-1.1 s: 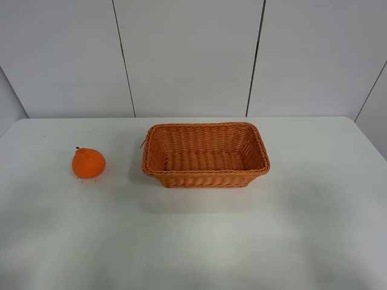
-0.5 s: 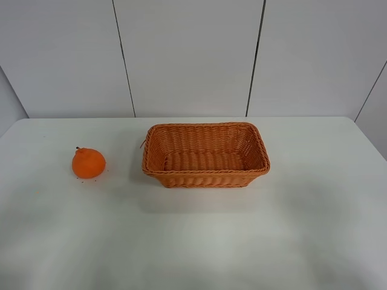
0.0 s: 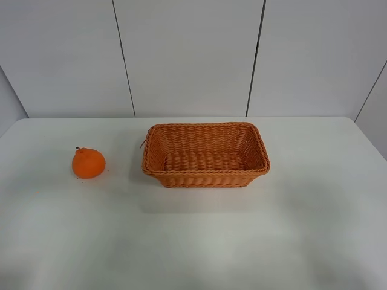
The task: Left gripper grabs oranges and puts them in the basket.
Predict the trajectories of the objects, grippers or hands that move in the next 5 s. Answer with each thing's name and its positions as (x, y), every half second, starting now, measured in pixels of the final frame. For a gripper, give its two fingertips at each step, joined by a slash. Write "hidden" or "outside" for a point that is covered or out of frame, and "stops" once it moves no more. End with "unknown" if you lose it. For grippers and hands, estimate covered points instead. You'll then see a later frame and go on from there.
orange: (88, 163) (88, 163) (88, 163) (88, 163) (87, 164) (83, 165) (80, 152) (76, 110) (135, 104) (168, 124) (191, 148)
black robot gripper: outside (0, 138)/(19, 133) (25, 128)/(63, 125) (56, 143)/(88, 139) (69, 157)/(99, 154) (71, 167)/(96, 167) (71, 149)/(85, 154) (64, 106)/(81, 111) (124, 99)/(140, 106) (159, 120)/(172, 126) (185, 144)/(197, 150)

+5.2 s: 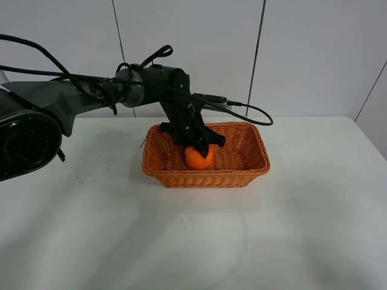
black robot gripper: (193, 152)/(205, 158) (179, 138)/(210, 148) (162, 109)/(194, 117) (122, 92)/(153, 96) (74, 92)/(105, 92) (53, 100)/(87, 98) (17, 123)/(59, 122) outside outside outside outside

